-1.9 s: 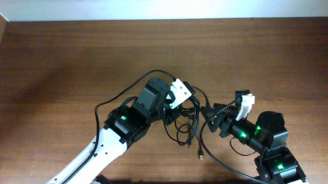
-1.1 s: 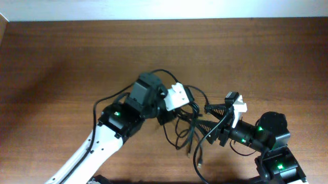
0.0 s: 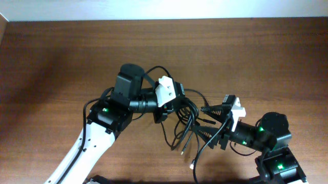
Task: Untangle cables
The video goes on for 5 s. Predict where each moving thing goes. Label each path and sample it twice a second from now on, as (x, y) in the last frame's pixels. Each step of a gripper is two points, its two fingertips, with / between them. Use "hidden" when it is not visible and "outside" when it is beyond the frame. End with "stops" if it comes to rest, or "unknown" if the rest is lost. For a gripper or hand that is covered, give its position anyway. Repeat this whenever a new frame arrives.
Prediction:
black cable: (185, 120) (189, 122) (190, 124) (190, 123) (189, 122) (189, 120) (186, 121) (185, 128) (187, 135) stops
black USB cable: (188, 129) (192, 131) (192, 133) (192, 132) (192, 130) (193, 129) (191, 128) (189, 136) (191, 143) stops
robot's left gripper: (188, 101)/(188, 104) (190, 101)/(191, 104) (196, 111)/(196, 113) (190, 105)/(192, 107) (188, 104)/(190, 106) (178, 99)/(191, 119) (157, 93)/(177, 118) (160, 103)/(172, 130) (165, 116)/(170, 130) (171, 124)/(171, 124) (170, 117)/(174, 134)
robot's right gripper: (192, 126)/(201, 109) (192, 129)/(199, 112) (194, 123)/(198, 115) (195, 120)/(196, 118) (197, 117)/(197, 117) (197, 118)/(197, 117) (194, 122)/(194, 122) (193, 132)/(193, 131) (194, 141)/(194, 140) stops

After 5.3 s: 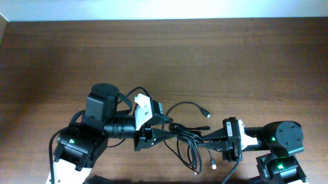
black cable: (187, 135) (186, 140) (183, 140) (180, 137) (174, 129) (169, 124) (166, 122) (166, 122) (168, 123) (170, 123) (173, 122)
black USB cable: (191, 143) (192, 147) (190, 146) (187, 141) (179, 131) (172, 122) (168, 117) (168, 118) (170, 121) (172, 120) (174, 120)
robot's left gripper: (172, 122)/(175, 134) (175, 135)/(175, 135) (175, 133)/(175, 133) (170, 119)/(170, 119) (162, 108)/(162, 108) (152, 101)/(152, 101) (150, 106)/(150, 106) (153, 107)/(153, 107) (157, 110)/(157, 110) (159, 110)/(159, 110) (163, 109)/(163, 109)
robot's right gripper: (194, 142)/(194, 141) (196, 147)/(195, 147) (196, 147)/(195, 147) (194, 141)/(194, 141) (190, 132)/(190, 132) (193, 150)/(189, 125) (192, 151)/(187, 117) (185, 132)/(184, 107) (184, 125)/(185, 111) (184, 118)/(186, 110) (184, 118)/(186, 109)

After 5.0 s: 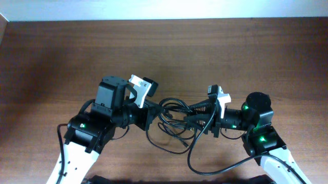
black cable: (173, 122) (172, 122) (172, 124) (169, 122) (168, 121) (169, 119) (170, 117) (171, 117) (173, 113) (174, 113) (169, 118)
black USB cable: (174, 120) (174, 121) (174, 121) (173, 121) (173, 122) (169, 122) (166, 122) (165, 122) (163, 120) stops
robot's left gripper: (163, 109)/(163, 109) (163, 109)/(163, 109) (162, 111)/(162, 111) (152, 110)/(152, 110) (148, 113)/(148, 113) (141, 119)/(141, 119) (140, 123)/(140, 123) (139, 126)/(139, 126) (139, 126)/(139, 126) (140, 128)/(140, 128) (135, 134)/(135, 134)
robot's right gripper: (184, 118)/(186, 109) (184, 118)/(186, 109) (185, 112)/(186, 112) (185, 112)/(185, 112) (186, 113)/(186, 113) (186, 111)/(186, 110) (187, 109)/(187, 109) (188, 106)/(188, 106) (191, 100)/(192, 100) (196, 95)/(196, 95) (197, 88)/(199, 98)

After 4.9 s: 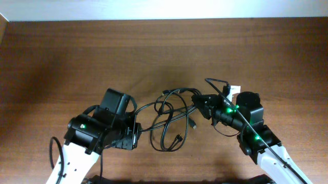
black cable: (171, 116) (161, 129) (163, 117) (170, 120) (172, 118) (174, 117) (175, 116) (169, 118) (165, 120) (164, 122) (165, 123)
black USB cable: (167, 117) (152, 126) (156, 108) (167, 109) (172, 106) (177, 103) (179, 102) (169, 108) (161, 111) (157, 113) (157, 114)
robot's left gripper: (139, 132)/(139, 132) (128, 132)/(128, 132) (139, 105)/(139, 105) (152, 104)/(152, 104) (159, 99)/(159, 99) (160, 93)/(160, 93) (163, 91)/(163, 91) (149, 100)/(149, 100) (130, 111)/(130, 111) (126, 112)/(126, 112) (126, 111)/(126, 111)
robot's right gripper: (194, 95)/(194, 98) (194, 93)/(202, 104) (183, 108)/(193, 99) (182, 116)/(192, 103) (185, 124)/(194, 111) (187, 123)/(192, 115) (190, 119)/(190, 119) (184, 116)/(184, 116) (184, 116)/(184, 116) (197, 111)/(197, 110) (199, 113)/(204, 108)

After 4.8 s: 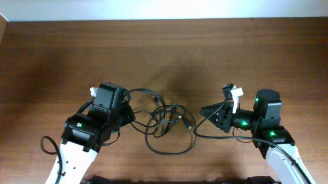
black cable: (165, 124) (167, 123) (169, 123) (172, 124) (173, 123) (172, 123) (169, 122) (164, 121) stops
black USB cable: (155, 114) (159, 112) (164, 111) (167, 111) (168, 111) (168, 112) (165, 113) (157, 110) (151, 110) (150, 113) (149, 115)
robot's left gripper: (125, 112)/(125, 112) (137, 108)/(137, 108) (146, 105)/(146, 105) (150, 105)/(150, 105) (151, 106)/(151, 106) (150, 106)/(150, 106) (138, 106)/(138, 106) (127, 101)/(127, 101) (123, 104)/(123, 104) (120, 110)/(120, 110) (121, 110)/(121, 110)
robot's right gripper: (200, 111)/(202, 109) (199, 115)/(204, 107) (200, 119)/(208, 105) (194, 124)/(198, 109) (195, 115)/(196, 113) (191, 110)/(191, 110) (190, 116)/(190, 116) (190, 121)/(190, 121) (190, 122)/(190, 121) (192, 104)/(192, 104) (189, 113)/(200, 104)

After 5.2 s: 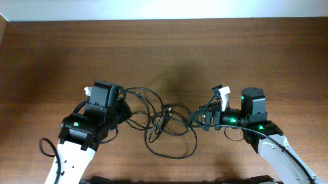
black cable: (165, 124) (162, 130) (159, 131) (159, 131) (158, 131) (158, 131) (158, 131) (176, 116) (193, 101) (205, 89) (212, 80)
black USB cable: (150, 116) (146, 123) (146, 123) (146, 123) (146, 123) (146, 123) (146, 122) (154, 120) (163, 119) (170, 121) (174, 123)
robot's left gripper: (119, 111)/(125, 108) (108, 114)/(132, 101) (104, 104)/(132, 104) (93, 101)/(122, 100) stops
robot's right gripper: (189, 116)/(199, 109) (193, 110)/(208, 111) (196, 118)/(214, 110) (187, 127)/(204, 116) (182, 138)/(194, 122) (183, 137)/(187, 130) (184, 134)/(185, 134) (198, 114)/(198, 114) (217, 88)/(217, 88) (228, 52)/(228, 52) (225, 41)/(225, 41)

